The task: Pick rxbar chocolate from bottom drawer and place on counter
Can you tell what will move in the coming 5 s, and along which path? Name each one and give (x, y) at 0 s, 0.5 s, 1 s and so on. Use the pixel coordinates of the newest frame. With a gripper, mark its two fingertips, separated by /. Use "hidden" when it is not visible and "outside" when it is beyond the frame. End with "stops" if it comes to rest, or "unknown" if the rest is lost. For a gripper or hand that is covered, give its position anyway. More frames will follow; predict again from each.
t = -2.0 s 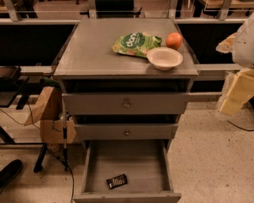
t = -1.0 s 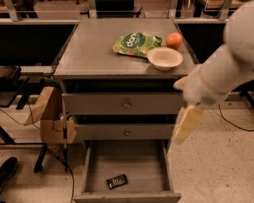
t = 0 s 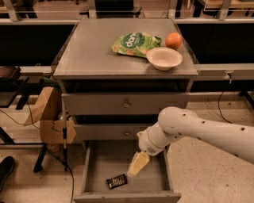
robot gripper: (130, 176)/(137, 134) (129, 179)/(136, 138) (125, 186)/(132, 145) (123, 187)/(130, 148) (121, 188)/(128, 151) (121, 190)/(127, 155) (126, 193)/(131, 162) (126, 195)/(129, 162) (126, 195)/(128, 165) (124, 191)/(126, 166) (123, 184)/(128, 157)

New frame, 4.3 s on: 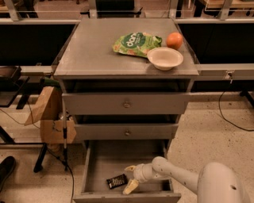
black rxbar chocolate bar: (117, 181) (117, 181) (117, 181) (117, 181) (117, 181) (117, 181) (117, 181) (117, 181) (117, 181) (119, 178) (122, 179)
robot gripper: (125, 193)/(125, 169) (123, 187)/(127, 160) (123, 185)/(128, 156) (123, 185)/(128, 159) (123, 184)/(127, 169) (119, 186)/(124, 169) (115, 188)/(119, 168) (113, 189)/(116, 167) (112, 188)/(115, 168) (113, 182)/(115, 169) (114, 182)/(115, 173)

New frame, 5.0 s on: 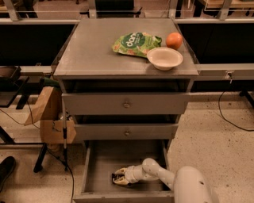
black rxbar chocolate bar: (122, 179) (122, 180) (123, 182) (126, 183) (128, 178) (131, 170) (134, 153) (139, 133) (142, 123) (143, 119) (144, 116)
robot gripper: (114, 182)/(115, 173) (114, 184)/(115, 174) (116, 183)/(117, 175) (119, 180)/(120, 176) (121, 174)/(122, 170) (123, 166)/(124, 163) (127, 149)/(127, 146) (131, 128)/(131, 125) (133, 118)/(134, 115) (135, 113)/(136, 111) (135, 110)/(136, 107)

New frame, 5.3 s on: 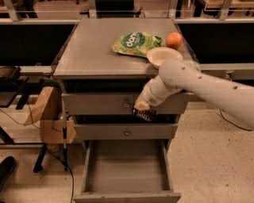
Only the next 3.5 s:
black rxbar chocolate bar: (144, 113) (133, 95) (123, 74) (117, 56) (114, 44) (117, 45) (121, 49) (119, 55)
robot gripper: (135, 107)/(136, 105) (124, 89)/(124, 87) (114, 68)/(115, 65) (108, 50)/(109, 48) (104, 37)/(106, 35) (108, 38)/(109, 35) (113, 40)/(115, 38) (111, 50)/(117, 31)

